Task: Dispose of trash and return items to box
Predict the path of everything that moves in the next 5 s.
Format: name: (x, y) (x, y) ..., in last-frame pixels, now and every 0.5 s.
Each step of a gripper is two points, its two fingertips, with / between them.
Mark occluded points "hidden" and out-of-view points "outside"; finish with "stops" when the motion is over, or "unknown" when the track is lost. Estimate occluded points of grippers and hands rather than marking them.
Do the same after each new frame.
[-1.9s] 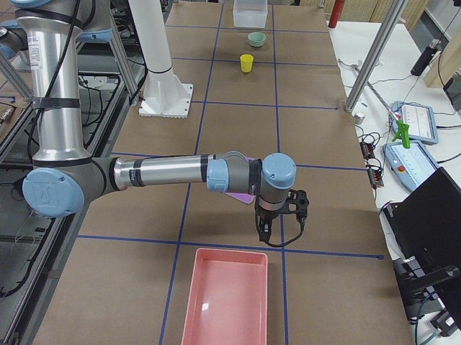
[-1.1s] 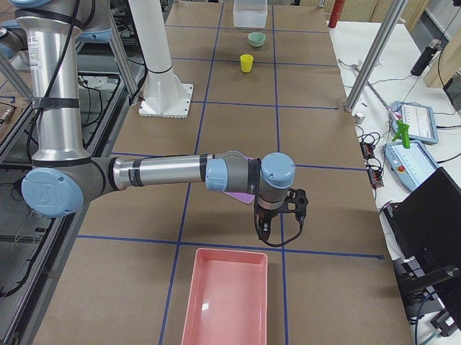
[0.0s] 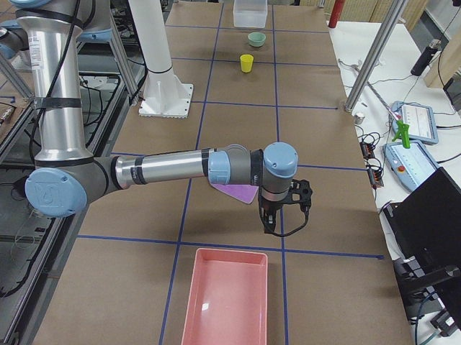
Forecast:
robot's left gripper: outside outside outside/(266, 3) (262, 17)/(264, 22) (258, 30)/(260, 36) (256, 38)/(257, 40) (254, 34)/(254, 35) (259, 19)/(259, 19) outside outside outside
robot's right gripper: (267, 204)/(267, 230) (267, 205)/(267, 230) (266, 205)/(266, 231) (266, 205)/(266, 230) (267, 203)/(266, 228) (266, 202)/(266, 227) (267, 202)/(266, 227) (267, 197)/(268, 222) (265, 176)/(267, 197) (258, 160)/(259, 179) (246, 154)/(247, 171)

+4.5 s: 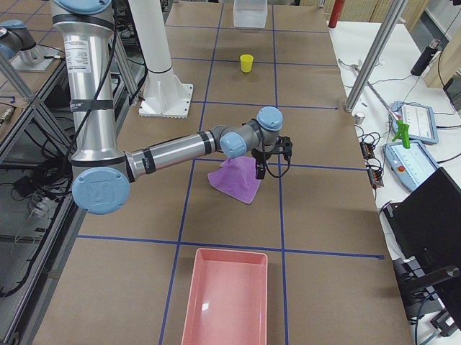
robot's right gripper: (257, 160)/(258, 178) (245, 154)/(247, 171) (241, 154)/(243, 171) (240, 154)/(242, 171) (240, 154)/(243, 170) (240, 156)/(243, 172) (239, 157)/(242, 173) (239, 162)/(241, 170) (239, 163)/(239, 163) (237, 163)/(237, 163) (234, 162)/(236, 172)

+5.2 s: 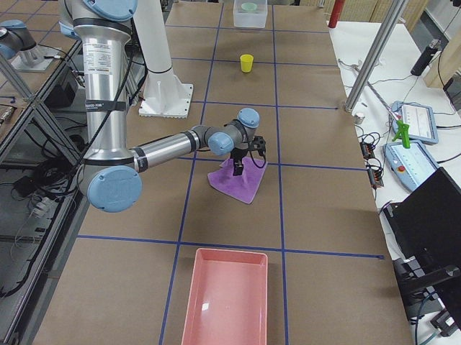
purple cloth: (237, 178) (238, 178) (239, 177) (244, 174) (253, 169) (259, 171) (263, 178) (261, 185) (259, 191) (252, 218) (238, 264)
yellow cup: (246, 63) (246, 63) (246, 63) (246, 63) (246, 63) (246, 63) (246, 63) (246, 64) (246, 65) (251, 59) (260, 45)
robot's left gripper: outside outside (263, 8)/(269, 11) (262, 20)/(267, 23) (259, 30)/(262, 33) (253, 44)/(255, 48) (247, 52)/(248, 57) (246, 57)/(246, 61) (246, 63)/(247, 63) (245, 60)/(245, 60) (255, 48)/(255, 48)
robot's right gripper: (232, 161)/(235, 176) (231, 162)/(233, 177) (231, 169)/(232, 173) (239, 166)/(239, 167) (253, 160)/(253, 160) (263, 159)/(263, 160) (265, 167)/(265, 167) (265, 169)/(265, 170) (264, 174)/(264, 175) (252, 204)/(252, 205) (237, 259)/(238, 259)

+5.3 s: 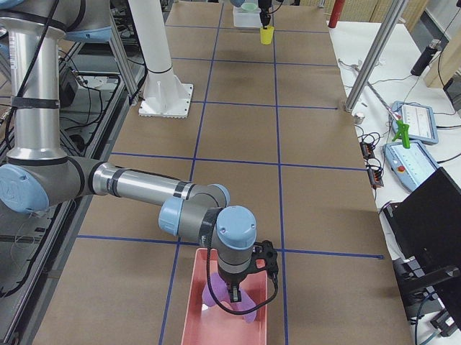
yellow cup: (267, 35) (275, 12) hidden hidden (255, 4) (253, 7) (249, 12) stops
robot's left gripper: (264, 34)/(264, 34) (273, 10)/(273, 11) outside outside outside (249, 7)/(249, 8) (246, 10)/(246, 10) (246, 6)/(249, 10) outside/(255, 1) outside outside
robot's right gripper: (232, 288)/(232, 289) (228, 279)/(230, 300) (245, 242)/(246, 272) (254, 212)/(254, 239) (255, 202)/(255, 228) (255, 201)/(255, 226) (255, 200)/(254, 226) (254, 199)/(254, 225) (253, 200)/(253, 225) (246, 206)/(244, 232) (233, 218)/(229, 244)

